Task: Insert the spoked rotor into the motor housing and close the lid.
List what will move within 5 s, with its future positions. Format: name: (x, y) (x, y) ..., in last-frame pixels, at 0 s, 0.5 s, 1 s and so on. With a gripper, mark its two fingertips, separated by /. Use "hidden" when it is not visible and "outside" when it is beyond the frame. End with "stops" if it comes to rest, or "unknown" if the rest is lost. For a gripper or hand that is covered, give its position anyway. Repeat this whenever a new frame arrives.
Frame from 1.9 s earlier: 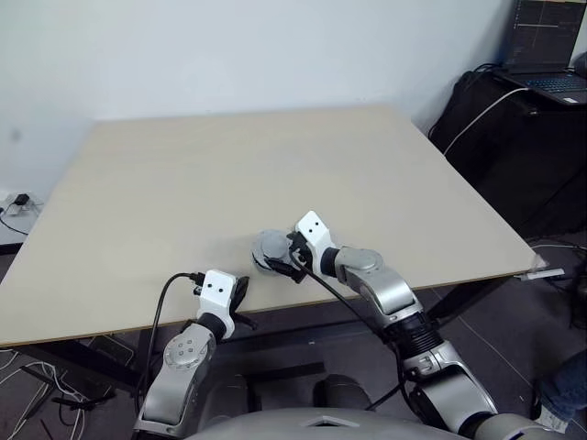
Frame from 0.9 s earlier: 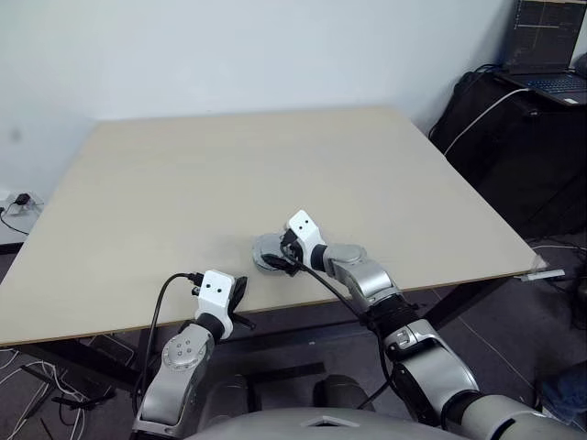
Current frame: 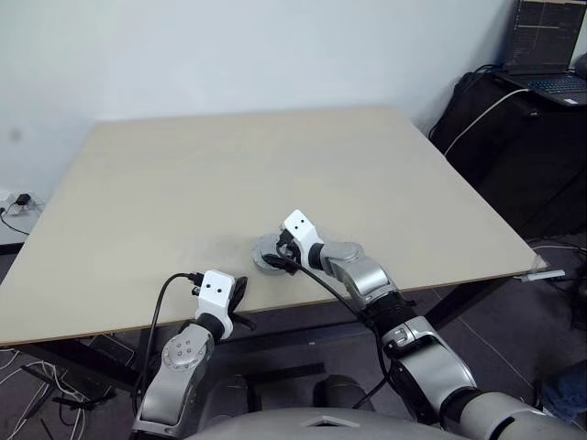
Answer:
left gripper: (246, 277)/(242, 278) (246, 277)/(242, 278) (246, 277)/(242, 278) (245, 261)/(242, 261) (244, 242)/(240, 242) (256, 248)/(252, 247) (265, 253)/(262, 250) (266, 255)/(262, 252) (267, 255)/(263, 252) (266, 255)/(262, 253) (261, 256)/(259, 254)
right gripper: (262, 256)/(281, 236) (262, 257)/(281, 236) (263, 256)/(282, 236) (263, 257)/(281, 236) (262, 258)/(280, 237) (263, 258)/(280, 237) (270, 258)/(290, 236) (302, 246)/(326, 229) (280, 243)/(298, 256) (275, 247)/(293, 259) (274, 241)/(290, 260)

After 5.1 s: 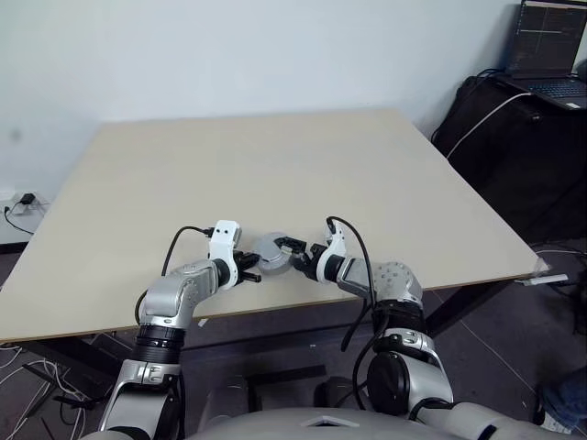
round gray motor housing with lid: (273, 253) (272, 253) (272, 253) (270, 247) (266, 232) (262, 230) (259, 242) (252, 253) (249, 255) (235, 246) (207, 221)
left gripper: (260, 257)/(258, 254) (258, 250)/(255, 248) (256, 242)/(252, 240) (249, 234)/(246, 234) (249, 244)/(248, 248) (245, 249)/(247, 259) (243, 246)/(249, 267) (250, 245)/(255, 271) (251, 247)/(253, 270) (236, 238)/(238, 258) (208, 212)/(210, 227)
right gripper: (274, 240)/(290, 260) (276, 246)/(288, 262) (277, 252)/(287, 265) (277, 250)/(284, 261) (277, 236)/(281, 249) (275, 235)/(279, 248) (272, 246)/(277, 259) (266, 257)/(272, 268) (267, 258)/(272, 268) (276, 258)/(287, 256) (286, 260)/(313, 241)

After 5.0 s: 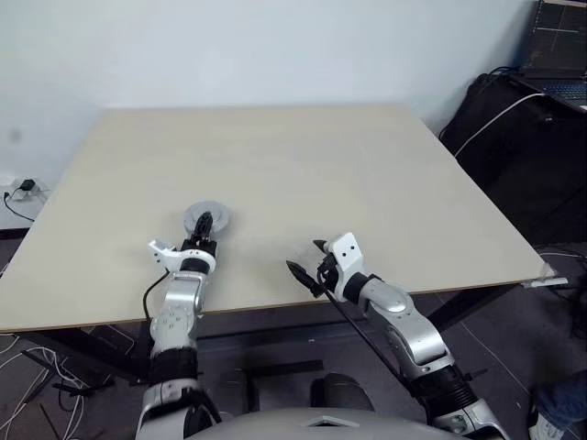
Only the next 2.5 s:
round gray motor housing with lid: (207, 221) (218, 214) (215, 221) stops
left gripper: (208, 212)/(210, 227) (219, 201)/(221, 219) (221, 210)/(220, 229) (217, 228)/(201, 243) (213, 253)/(173, 259) (217, 253)/(176, 257)
right gripper: (286, 260)/(313, 241) (287, 261)/(314, 243) (285, 264)/(312, 246) (303, 258)/(333, 245) (335, 244)/(371, 241) (342, 249)/(380, 247)

